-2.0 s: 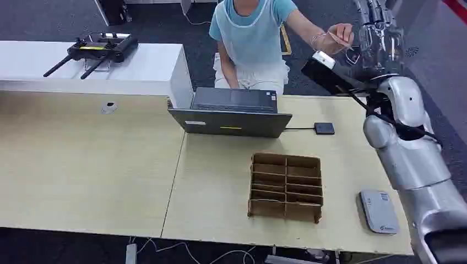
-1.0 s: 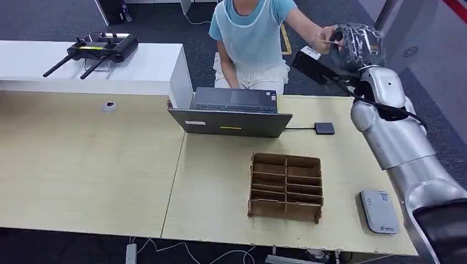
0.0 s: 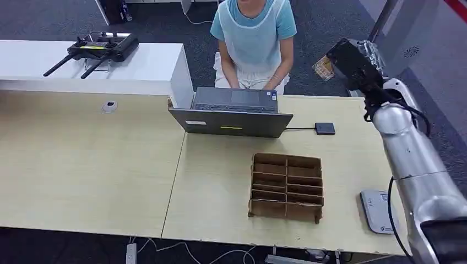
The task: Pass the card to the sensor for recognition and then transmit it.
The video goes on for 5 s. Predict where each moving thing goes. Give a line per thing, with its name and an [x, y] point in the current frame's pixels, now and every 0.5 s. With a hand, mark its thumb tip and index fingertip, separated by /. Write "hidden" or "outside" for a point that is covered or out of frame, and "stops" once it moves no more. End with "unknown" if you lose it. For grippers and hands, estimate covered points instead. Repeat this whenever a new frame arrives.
yellow printed card: [327, 66] [384, 115] [416, 158] [404, 173] [392, 189] [386, 197] [383, 200] [382, 203] [383, 203] [385, 200] [387, 176]
robot hand: [337, 70]/[343, 58] [394, 112]/[407, 100] [426, 155]/[439, 144] [412, 171]/[425, 162] [399, 187]/[411, 180] [392, 195]/[404, 188] [390, 198]/[401, 191] [390, 201]/[400, 193] [390, 202]/[400, 195] [392, 198]/[402, 191] [395, 174]/[406, 168]

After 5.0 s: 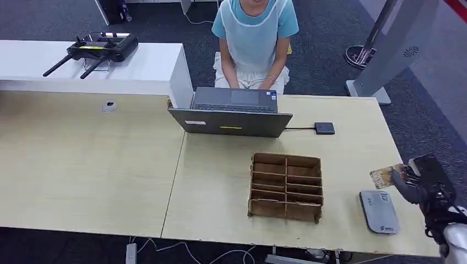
yellow printed card: [387, 176] [388, 114] [363, 42] [339, 46] [316, 51] [277, 36] [244, 83] hidden hidden hidden hidden
robot hand: [395, 174]/[406, 168] [396, 114]/[403, 106] [365, 48]/[369, 34] [341, 54]/[345, 29] [317, 59]/[322, 25] [321, 67]/[331, 7] [338, 85]/[390, 39] [375, 164]/[430, 119] [368, 221]/[436, 178] [356, 226]/[412, 187] [345, 233]/[387, 196]
human hand on the right: [257, 90]/[253, 96] [257, 90]/[253, 96] [256, 57]/[248, 60] [275, 54]/[273, 59] [293, 51]/[298, 57] [286, 39]/[279, 43] [249, 77]/[244, 82] [254, 88]/[248, 92] stops

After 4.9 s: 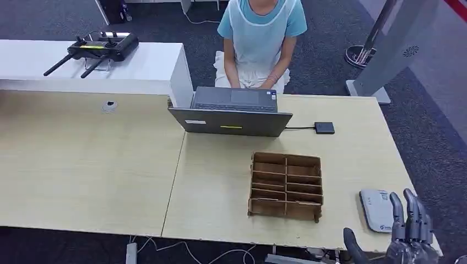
robot hand: [347, 230]/[393, 195] [336, 245]/[362, 201] [328, 249]/[342, 203] [324, 246]/[330, 199] [322, 237]/[328, 192] [320, 229]/[326, 185] [316, 225]/[323, 181] [314, 220]/[320, 179] [314, 218]/[320, 178] [316, 215]/[320, 186] [317, 211]/[319, 196]

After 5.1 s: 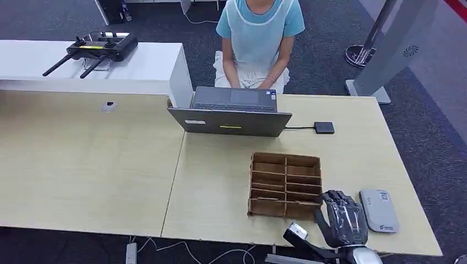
yellow printed card: [307, 203] [307, 203] [307, 203] [306, 203] [303, 202] [310, 197] [319, 188] [326, 161] [332, 105] [323, 55] hidden
robot hand: [317, 211]/[319, 198] [317, 210]/[319, 200] [317, 206]/[317, 198] [315, 206]/[315, 198] [313, 206]/[312, 198] [322, 203]/[322, 195] [336, 195]/[335, 189] [343, 169]/[342, 162] [349, 111]/[346, 104] [336, 58]/[331, 50] [323, 57]/[321, 47]
human hand on the right: [255, 90]/[250, 94] [255, 90]/[250, 94] [255, 90]/[250, 94] [255, 90]/[250, 94] [255, 90]/[250, 94] [255, 90]/[250, 94] [255, 90]/[250, 94] [255, 90]/[250, 94] [261, 86]/[258, 90] [287, 66]/[294, 68] [293, 56]/[300, 60]

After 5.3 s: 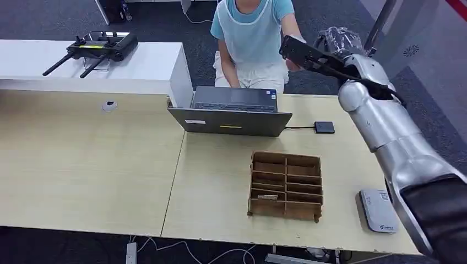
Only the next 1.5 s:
robot hand: [315, 57]/[315, 45] [312, 76]/[322, 51] [308, 95]/[329, 57] [306, 110]/[334, 61]
human hand on the right: [296, 50]/[304, 55] [283, 54]/[285, 59] [269, 58]/[267, 63] [258, 61]/[252, 66]

